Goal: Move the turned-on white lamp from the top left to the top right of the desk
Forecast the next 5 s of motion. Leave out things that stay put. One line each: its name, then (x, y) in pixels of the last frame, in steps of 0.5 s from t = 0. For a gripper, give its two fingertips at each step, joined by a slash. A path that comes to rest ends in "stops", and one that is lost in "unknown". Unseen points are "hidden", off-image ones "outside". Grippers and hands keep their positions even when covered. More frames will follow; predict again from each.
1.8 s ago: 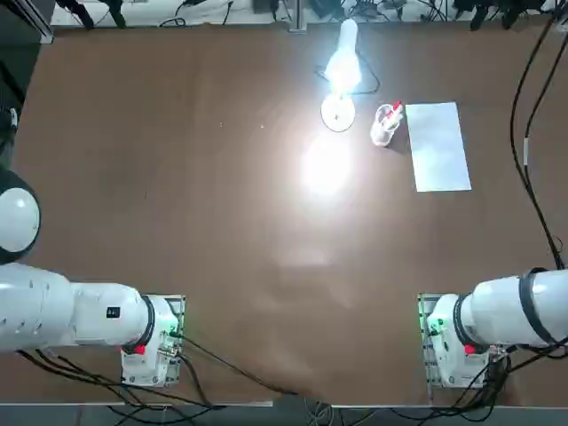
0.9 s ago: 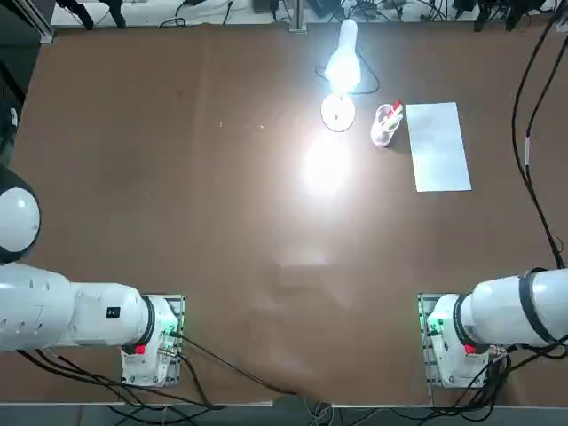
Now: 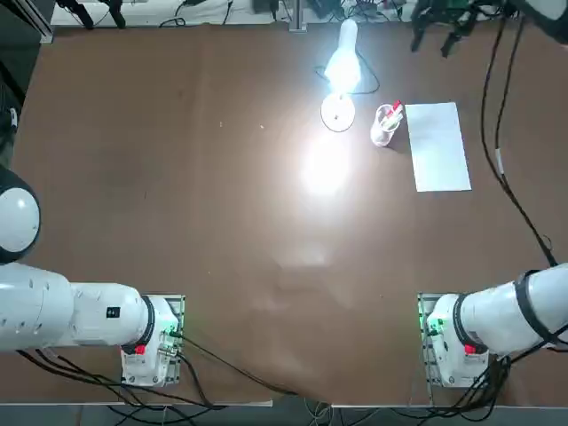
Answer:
white desk lamp: (341, 77) (341, 77) (341, 77) (341, 77) (341, 77) (341, 77) (341, 77) (343, 72) (363, 47) (406, 15) (440, 26)
right gripper: (414, 50)/(445, 56) (359, 40)/(389, 49) (337, 43)/(366, 51) (334, 44)/(362, 53) (333, 44)/(362, 52) (334, 44)/(360, 50) (338, 42)/(355, 46) (345, 35)/(357, 37) (358, 16)/(370, 20) outside outside

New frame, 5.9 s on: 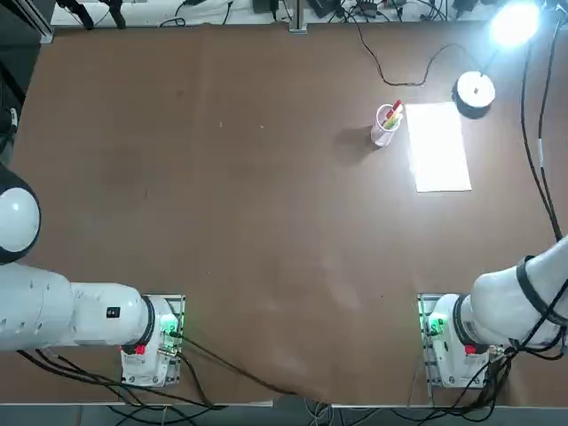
right gripper: outside outside (514, 0)/(525, 5) (513, 3)/(525, 8) (513, 6)/(524, 11) (509, 9)/(526, 16) (505, 8)/(532, 17) (517, 6)/(546, 16) (530, 7)/(557, 18) outside (477, 36)/(514, 27)

